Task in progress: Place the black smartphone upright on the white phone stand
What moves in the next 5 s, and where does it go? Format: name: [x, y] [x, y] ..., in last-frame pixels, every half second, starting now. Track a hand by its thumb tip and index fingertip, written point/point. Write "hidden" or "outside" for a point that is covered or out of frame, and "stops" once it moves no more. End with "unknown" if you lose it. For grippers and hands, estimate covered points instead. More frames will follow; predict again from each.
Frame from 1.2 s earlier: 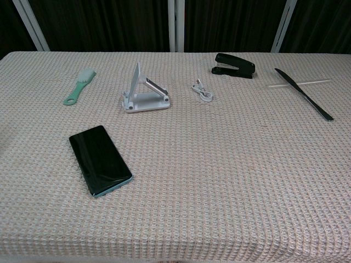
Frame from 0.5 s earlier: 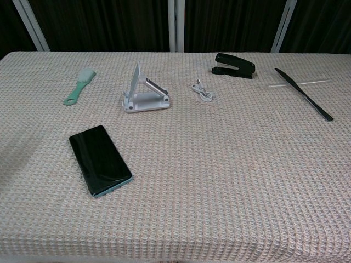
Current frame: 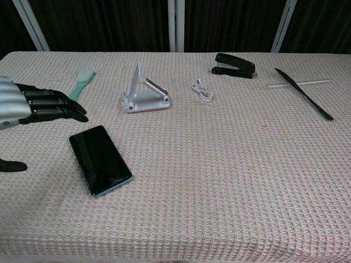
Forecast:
black smartphone: [100, 159] [100, 159] [100, 159] [100, 160] [97, 160] [97, 155] [100, 135] [97, 104] [81, 78] [110, 56] [123, 66]
five-fingered robot hand: [26, 167]/[87, 120] [62, 177]/[121, 143] [82, 182]/[137, 154] [84, 187]/[135, 160] [84, 188]/[124, 166] [87, 183]/[126, 158] [91, 159]/[123, 129] [89, 116]/[106, 88] [84, 71]/[87, 59] [116, 46]/[111, 33] [131, 54]/[125, 41]

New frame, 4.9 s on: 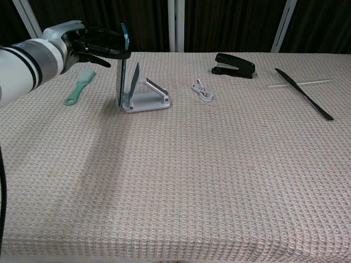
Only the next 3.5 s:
black smartphone: [122, 67] [128, 64] [129, 60] [130, 66] [131, 69] [134, 71] [138, 72] [139, 72]
five-fingered robot hand: [129, 55]/[124, 42] [135, 51]/[131, 38] [137, 48]/[131, 35] [138, 54]/[132, 41] [139, 58]/[134, 45] [144, 62]/[139, 48] [148, 66]/[141, 48] [149, 67]/[134, 42]

